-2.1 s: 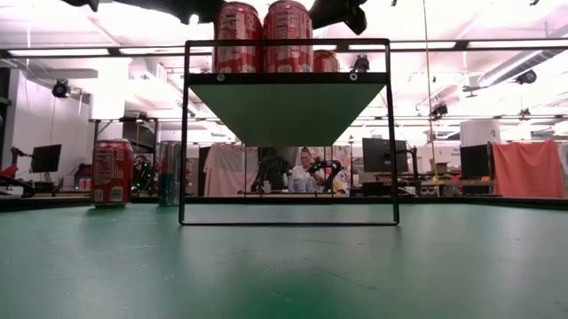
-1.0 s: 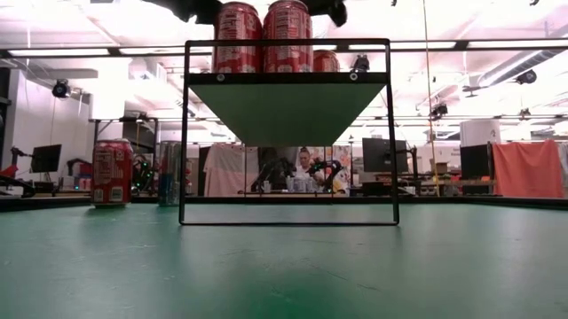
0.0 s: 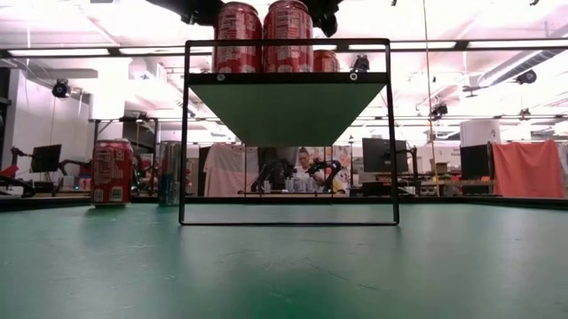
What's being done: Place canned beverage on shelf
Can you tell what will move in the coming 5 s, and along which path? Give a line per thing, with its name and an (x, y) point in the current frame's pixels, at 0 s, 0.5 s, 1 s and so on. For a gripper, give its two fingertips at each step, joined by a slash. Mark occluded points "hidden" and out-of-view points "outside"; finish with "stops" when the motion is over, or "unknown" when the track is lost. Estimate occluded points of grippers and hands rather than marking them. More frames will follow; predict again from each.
robot's left gripper: (243, 22)/(243, 22) (237, 3)/(237, 3) (200, 27)/(200, 27) (183, 28)/(183, 28) (181, 36)/(181, 36) (155, 62)/(155, 62) (160, 79)/(160, 79) (171, 111)/(171, 111) (169, 129)/(175, 132) (171, 130)/(179, 134) (171, 132)/(179, 136)
robot's right gripper: (273, 33)/(273, 33) (263, 13)/(264, 13) (259, 11)/(259, 11) outside (307, 8)/(307, 8) (324, 12)/(324, 12) (330, 31)/(330, 31) (338, 35)/(338, 36) stops

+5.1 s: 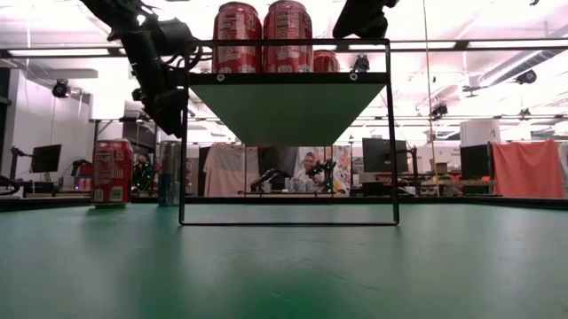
slim silver and blue can: (171, 174) (171, 174) (171, 174) (171, 117) (171, 61) (175, 11) (192, 2) (204, 2) (206, 2) (213, 2) (217, 1)
robot's left gripper: (171, 132)/(179, 136) (172, 135)/(181, 139) (171, 147)/(180, 152) (170, 150)/(177, 154) (162, 90)/(171, 92) outside outside outside outside outside outside
robot's right gripper: (336, 34)/(336, 34) (335, 33)/(335, 34) (335, 33)/(335, 34) (334, 33)/(334, 33) (327, 20)/(327, 21) outside outside outside outside outside outside

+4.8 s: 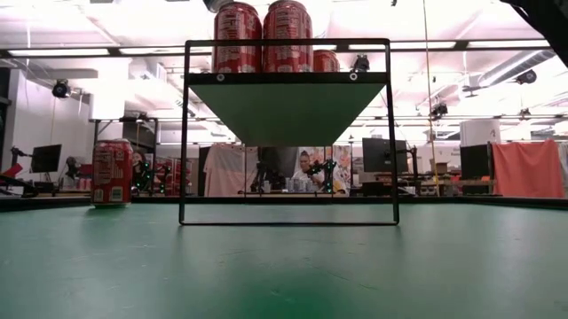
slim silver and blue can: (216, 2) (219, 1) (220, 1) hidden hidden hidden (352, 3) (352, 16) (347, 30) (336, 44) (328, 51)
robot's right gripper: outside outside outside outside outside outside outside outside/(345, 8) (332, 21)/(337, 35) (320, 49)/(329, 60) (308, 59)/(318, 68)

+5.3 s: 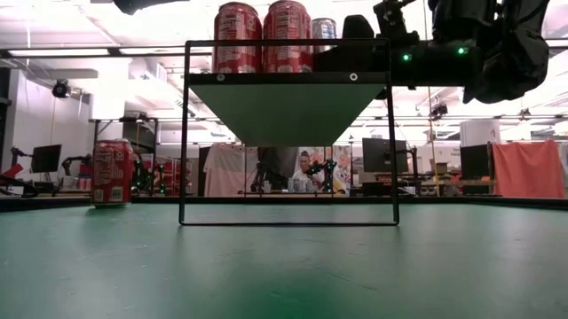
robot's left gripper: outside outside outside outside outside outside outside outside outside (160, 57)/(171, 48) (113, 107)/(130, 113)
robot's right gripper: (308, 65)/(319, 73) (306, 66)/(323, 77) (304, 51)/(321, 66) (305, 38)/(322, 54) (305, 18)/(322, 36) outside outside (337, 22)/(337, 22) (337, 32)/(337, 32) outside outside

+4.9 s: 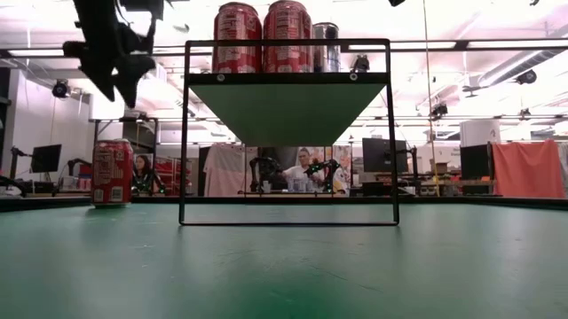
red soda can: (112, 174) (112, 174) (112, 174) (112, 174) (112, 174) (112, 174) (112, 174) (113, 173) (120, 151) (130, 87) (137, 4)
robot's left gripper: (117, 99)/(134, 105) (111, 114)/(127, 119) (108, 125)/(125, 130) (112, 123)/(130, 129) (120, 125)/(141, 129) (112, 125)/(132, 132) (109, 136)/(129, 144) (105, 150)/(127, 158) (107, 149)/(126, 156) (116, 78)/(126, 74) outside

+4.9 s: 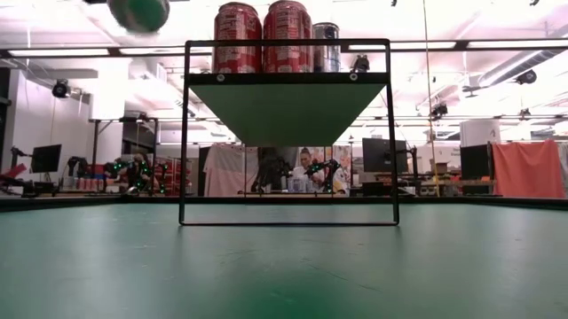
robot's left gripper: (132, 1)/outside outside outside outside outside outside outside outside outside outside outside

